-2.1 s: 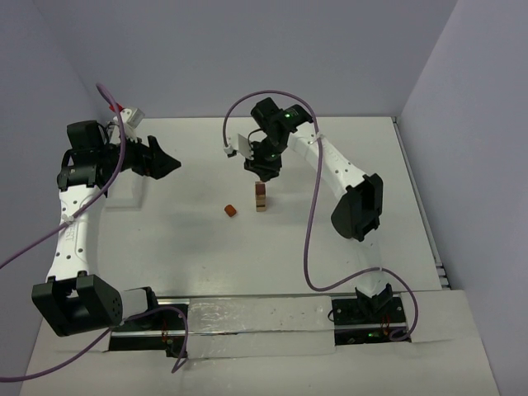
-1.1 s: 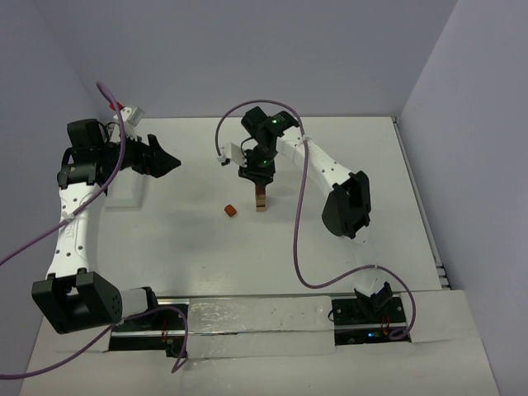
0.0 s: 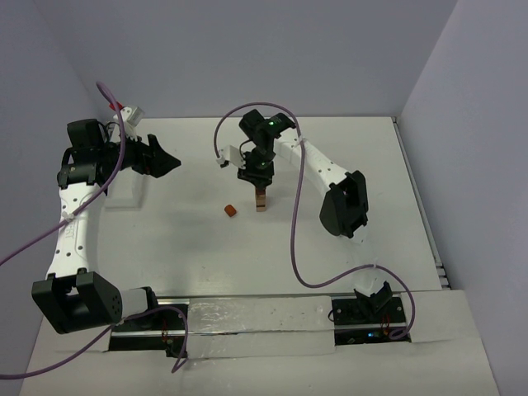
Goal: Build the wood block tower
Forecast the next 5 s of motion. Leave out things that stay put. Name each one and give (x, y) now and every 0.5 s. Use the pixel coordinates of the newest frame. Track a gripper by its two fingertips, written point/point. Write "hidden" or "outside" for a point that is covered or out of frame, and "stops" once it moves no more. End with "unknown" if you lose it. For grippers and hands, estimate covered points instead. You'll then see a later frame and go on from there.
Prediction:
robot's left gripper: (162, 153)/(180, 161) (162, 153)/(180, 161) (162, 153)/(180, 161) (161, 153)/(180, 160) (181, 181)/(189, 198) (215, 203)/(210, 213) (232, 216)/(221, 229) (232, 212)/(218, 231) (235, 210)/(223, 226) (235, 210)/(224, 225) (235, 210)/(227, 220)
robot's right gripper: (259, 190)/(259, 182) (259, 192)/(259, 183) (260, 196)/(259, 179) (257, 192)/(256, 166) (270, 155)/(281, 125) (303, 152)/(317, 134) (314, 149)/(326, 134) (313, 155)/(324, 141) (313, 158)/(324, 143) stops

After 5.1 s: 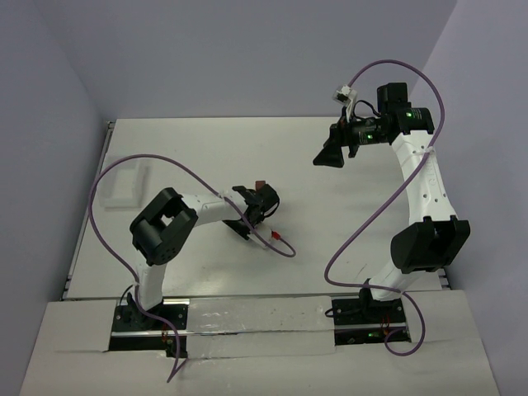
orange wooden cylinder block: hidden hidden hidden (220, 207) (223, 209) (224, 210) (224, 210) (223, 210) (221, 210) hidden (208, 172)
robot's left gripper: (235, 210)/(227, 219) (233, 216)/(230, 220) (230, 191)/(227, 219) (199, 166)/(219, 177) (219, 179)/(223, 181) (218, 194)/(229, 199) (219, 206)/(230, 210) (220, 211)/(228, 214) (213, 210)/(220, 211) (200, 174)/(204, 178) (206, 171)/(211, 179)
robot's right gripper: (313, 162)/(323, 146) (313, 163)/(322, 148) (314, 166)/(322, 150) (313, 166)/(322, 152) (313, 167)/(322, 153) (313, 167)/(322, 154) (313, 168)/(322, 154) (313, 168)/(321, 155) (313, 169)/(321, 156) (313, 158)/(327, 143) (302, 163)/(320, 144)

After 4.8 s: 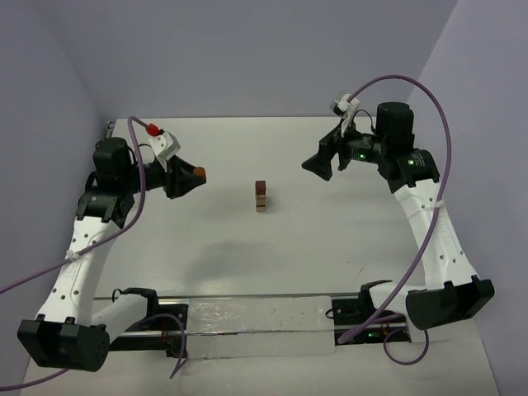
orange wooden cylinder block: (199, 173) (227, 170) (242, 169) (249, 170) (255, 176) (259, 182) stops
robot's left gripper: (202, 171)/(206, 179) (230, 167)/(233, 174) (243, 168)/(247, 174) (251, 170)/(255, 175) (257, 174)/(260, 180) (261, 181)/(264, 188) (262, 175)/(265, 181) stops
robot's right gripper: (303, 163)/(320, 142) (302, 156)/(322, 140) (307, 149)/(328, 137) (304, 145)/(324, 135) stops

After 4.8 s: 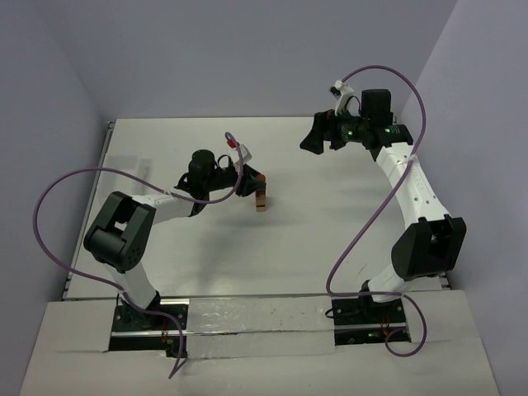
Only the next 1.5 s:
robot's left gripper: (261, 175)/(266, 183) (260, 169)/(271, 187) (236, 128)/(255, 138) (164, 166)/(187, 167)
robot's right gripper: (301, 145)/(320, 137) (301, 145)/(320, 137) (302, 142)/(322, 134) (323, 168)/(347, 164)

